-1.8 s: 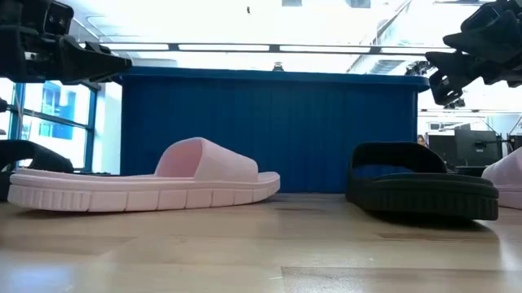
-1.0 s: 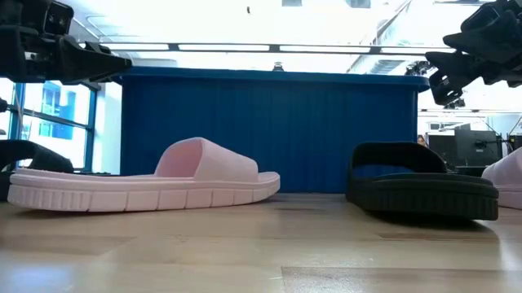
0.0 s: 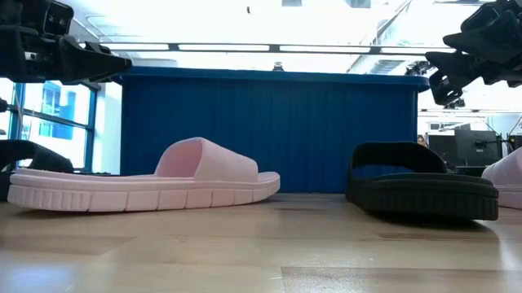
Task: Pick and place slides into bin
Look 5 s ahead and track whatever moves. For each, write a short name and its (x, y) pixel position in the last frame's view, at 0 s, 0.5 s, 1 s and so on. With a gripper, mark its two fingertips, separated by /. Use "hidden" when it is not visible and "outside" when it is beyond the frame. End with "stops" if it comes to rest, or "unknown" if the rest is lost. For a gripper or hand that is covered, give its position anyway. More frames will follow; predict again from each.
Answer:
robot's left gripper: (130, 59)/(126, 58) (130, 59)/(126, 58) (130, 59)/(126, 58) (130, 59)/(126, 58) (130, 59)/(126, 58) (135, 61)/(131, 62) (129, 57)/(124, 57) (128, 56)/(123, 56) (121, 49)/(115, 49) (114, 30)/(107, 30) outside
robot's right gripper: (443, 43)/(427, 57) (443, 43)/(427, 57) (443, 43)/(427, 57) (443, 43)/(427, 57) (443, 43)/(427, 57) (443, 43)/(427, 57) (443, 43)/(427, 57) (443, 43)/(427, 57) (415, 51)/(407, 61) (408, 48)/(402, 58) (417, 21)/(409, 31)

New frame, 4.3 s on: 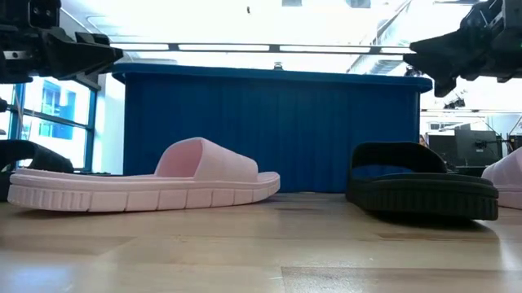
robot's left gripper: (121, 48)/(114, 48) outside outside outside outside outside outside outside outside outside outside
robot's right gripper: (408, 50)/(402, 59) (420, 22)/(410, 33) (414, 28)/(407, 37) (412, 43)/(405, 51) (412, 44)/(404, 52) (411, 47)/(404, 55) (411, 47)/(404, 55) (418, 12)/(410, 26) outside outside outside

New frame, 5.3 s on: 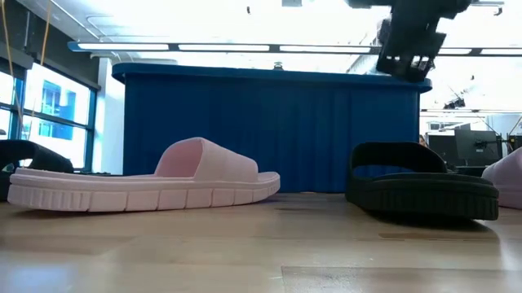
black slide sandal: (418, 184) (418, 184) (407, 183) (403, 179) (387, 134) (291, 2) (326, 2) hidden hidden hidden hidden
robot's left gripper: outside outside outside outside outside outside outside outside outside outside (118, 24)/(93, 13)
robot's right gripper: (393, 37)/(386, 63) (390, 131)/(389, 129) (383, 160)/(383, 150) (394, 167)/(394, 157) (394, 141)/(394, 140) outside (338, 9)/(338, 9) (323, 108)/(323, 108) (326, 156)/(328, 154) (322, 159)/(328, 154) (313, 104)/(318, 104)

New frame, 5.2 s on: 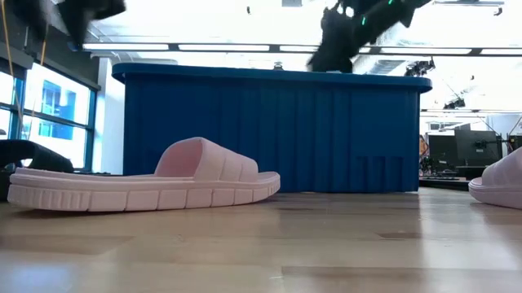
black slide sandal: (26, 169) (26, 169) (26, 169) (26, 163) (86, 120) (185, 56) (264, 5) hidden hidden hidden hidden
robot's left gripper: (74, 49)/(39, 38) (25, 110)/outside (22, 129)/outside (12, 138)/outside outside outside outside (270, 105)/(270, 105) (283, 125)/(284, 129) (301, 122)/(303, 127) (307, 71)/(308, 74)
robot's right gripper: (303, 60)/(304, 69) outside outside outside outside (314, 1)/(306, 19) (306, 44)/(311, 57) (327, 106)/(333, 115) (341, 133)/(347, 141) (347, 133)/(352, 142) (386, 128)/(387, 141)

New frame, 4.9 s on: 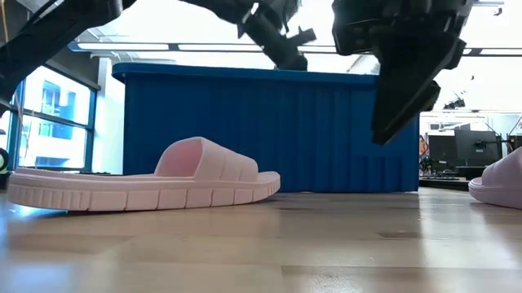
pink slide sandal: (504, 182) (504, 182) (504, 182) (504, 182) (504, 182) (504, 182) (504, 182) (504, 182) (515, 188) (517, 188) (475, 136)
robot's left gripper: (311, 82)/(313, 86) (302, 27)/(295, 25) outside outside outside outside outside stops
robot's right gripper: (379, 129)/(380, 141) (353, 127)/(359, 137) (329, 110)/(339, 119) (316, 36)/(320, 52) (494, 80)/(488, 84) outside outside outside outside outside (501, 141)/(501, 141)

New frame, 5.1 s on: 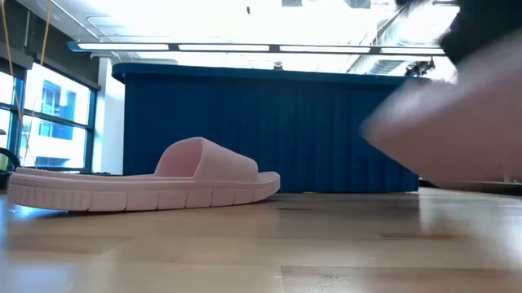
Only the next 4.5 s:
pink slide sandal: (465, 124) hidden (256, 72) hidden hidden hidden hidden hidden hidden hidden
robot's left gripper: outside outside outside outside outside outside outside outside (184, 92)/(157, 111) (227, 138)/(211, 162)
robot's right gripper: (446, 111)/(446, 111) outside (260, 66)/(260, 66) (236, 127)/(236, 127) (233, 146)/(239, 142) (226, 99)/(234, 90) (307, 67)/(313, 60) (376, 71)/(384, 68) (370, 35)/(377, 33) (370, 34)/(377, 32)

